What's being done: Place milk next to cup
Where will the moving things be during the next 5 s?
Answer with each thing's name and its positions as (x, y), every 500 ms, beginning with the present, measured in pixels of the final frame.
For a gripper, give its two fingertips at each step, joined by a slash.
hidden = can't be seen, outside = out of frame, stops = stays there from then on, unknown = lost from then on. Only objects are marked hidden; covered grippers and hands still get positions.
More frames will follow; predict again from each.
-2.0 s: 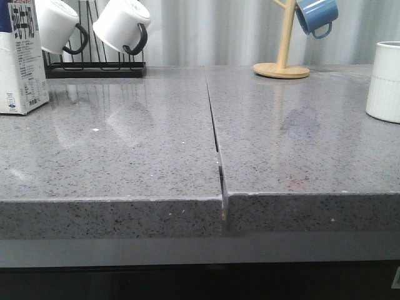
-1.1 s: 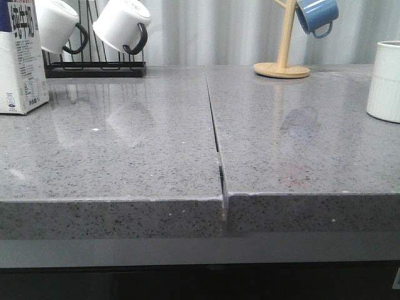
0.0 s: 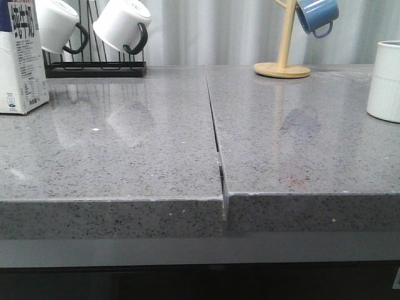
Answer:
white HOME mug: (398, 82) (398, 82) (399, 81) (399, 78) (347, 53) (269, 46) (241, 66) (218, 82) stops
robot's right gripper: outside outside outside outside outside (279, 53)/(282, 53) (254, 85)/(256, 85) (248, 85)/(262, 87) (274, 66)/(288, 67) outside outside

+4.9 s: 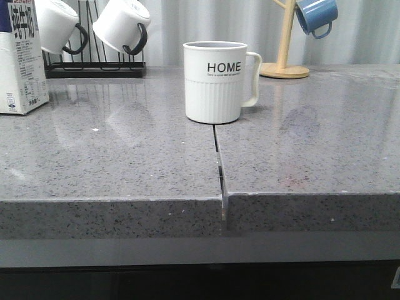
blue and white milk carton: (11, 51) (11, 51) (11, 51) (11, 51) (11, 51) (11, 50) (11, 46) (12, 40) (67, 40) (121, 49) (144, 54)
robot's left gripper: outside outside outside outside outside outside/(17, 36) outside/(42, 44) (8, 28)/(43, 27) (76, 26)/(107, 24) (139, 40)/(169, 33) (152, 44)/(193, 37)

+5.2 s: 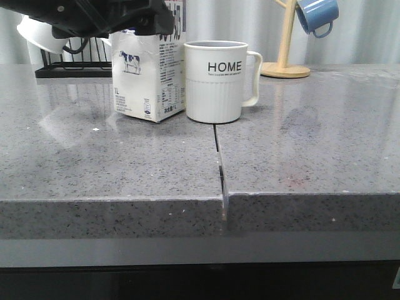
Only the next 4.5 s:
robot's left gripper: (150, 53)/(194, 47) (116, 25)/(152, 17) outside outside outside outside outside stops

